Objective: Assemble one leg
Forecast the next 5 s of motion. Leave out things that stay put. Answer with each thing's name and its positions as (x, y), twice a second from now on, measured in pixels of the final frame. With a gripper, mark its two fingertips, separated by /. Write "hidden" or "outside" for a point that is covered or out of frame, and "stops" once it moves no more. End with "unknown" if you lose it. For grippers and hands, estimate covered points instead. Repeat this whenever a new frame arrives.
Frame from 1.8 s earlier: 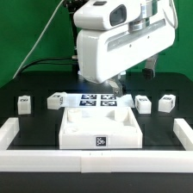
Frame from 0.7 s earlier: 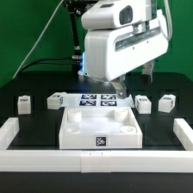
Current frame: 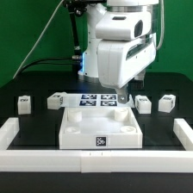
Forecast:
white square tabletop: (100, 127) (100, 127) (100, 127) (100, 127) (100, 127) (100, 127) (100, 128) (100, 129) (120, 130) (142, 136) (146, 136)
gripper: (125, 101)/(137, 90) (122, 106)/(123, 98) (122, 108)/(118, 99) (113, 111)/(109, 102) (109, 119)/(106, 109) (105, 122)/(103, 113) (104, 118)/(104, 116) (104, 117)/(104, 117) (123, 118)/(122, 117) (139, 124)/(139, 123) (144, 124)/(143, 123)

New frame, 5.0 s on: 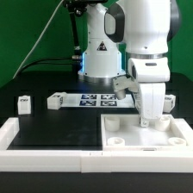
gripper: (144, 124)/(143, 123) (146, 129)/(141, 119) (146, 129)/(141, 117) (149, 100)/(149, 93) (147, 100)/(151, 93) (138, 98)/(160, 93) (144, 96)/(170, 95) (153, 94)/(177, 97) (154, 94)/(177, 97) (149, 95)/(173, 97) (155, 91)/(180, 95)

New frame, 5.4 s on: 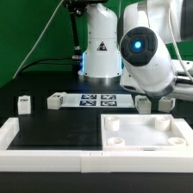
white table leg: (167, 103) (167, 103) (167, 103) (166, 99) (165, 87) (163, 84) (164, 85) (168, 83) (169, 83) (172, 83) (175, 89)
gripper: (157, 96)/(180, 100) (157, 99)/(181, 103) (163, 100)/(174, 102) (163, 99)/(174, 100) (161, 79)/(173, 80) (162, 80)/(174, 80) (154, 83)/(167, 83) (161, 78)/(174, 77) (165, 78)/(178, 77) (164, 78)/(178, 77) (168, 84)/(182, 83)

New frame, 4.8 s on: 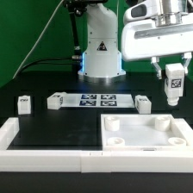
white table leg: (174, 84) (176, 98) (175, 103) (174, 108) (177, 113) (179, 119) (178, 124) stops
gripper: (165, 78)/(179, 77) (167, 94)/(181, 93) (166, 96)/(180, 95) (167, 103)/(181, 102) (166, 108)/(181, 107) (169, 114)/(184, 113) (168, 118)/(183, 117) (161, 119)/(190, 116) (160, 116)/(191, 113) (161, 109)/outside (158, 113)/(191, 108)

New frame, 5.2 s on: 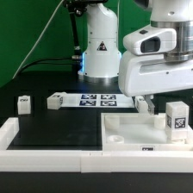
gripper: (158, 114)/(190, 109) (160, 115)/outside (170, 114)/(185, 112) (170, 113)/(187, 113) (173, 111)/(187, 115) (175, 111)/(186, 116) (163, 110)/outside (162, 115)/outside (168, 116)/(188, 114) (169, 115)/(186, 114) (169, 114)/(184, 116)

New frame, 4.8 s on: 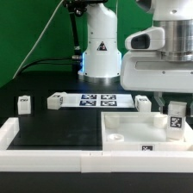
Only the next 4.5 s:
gripper: (169, 114)/(186, 115) (169, 113)/(183, 117) (169, 112)/(182, 119) (162, 112)/outside (160, 114)/outside (160, 116)/outside (169, 115)/(186, 115) (169, 115)/(183, 118) (171, 114)/(179, 120) (164, 113)/(191, 121)

